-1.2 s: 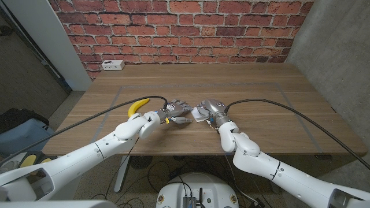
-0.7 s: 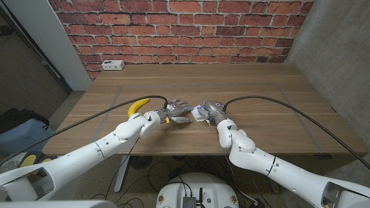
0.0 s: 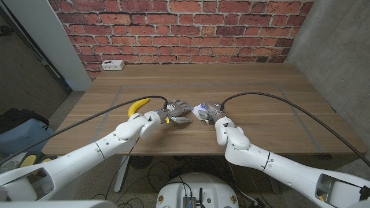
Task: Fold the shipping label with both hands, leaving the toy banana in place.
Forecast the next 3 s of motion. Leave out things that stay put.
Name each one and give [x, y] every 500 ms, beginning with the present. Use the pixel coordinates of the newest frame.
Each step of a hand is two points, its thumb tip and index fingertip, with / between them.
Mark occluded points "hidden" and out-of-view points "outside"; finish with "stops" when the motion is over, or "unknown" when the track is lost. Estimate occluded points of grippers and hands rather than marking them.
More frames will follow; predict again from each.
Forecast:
left robot hand: [193, 121]/[193, 108] [193, 121]/[193, 108] [193, 121]/[193, 108] [192, 120]/[194, 105] [192, 115]/[192, 98] [190, 108]/[188, 93] [186, 102]/[183, 88]
right robot hand: [199, 110]/[202, 106] [199, 111]/[202, 105] [201, 110]/[202, 102] [198, 106]/[203, 96] [198, 103]/[205, 93] [203, 100]/[206, 91] [205, 97]/[207, 89]

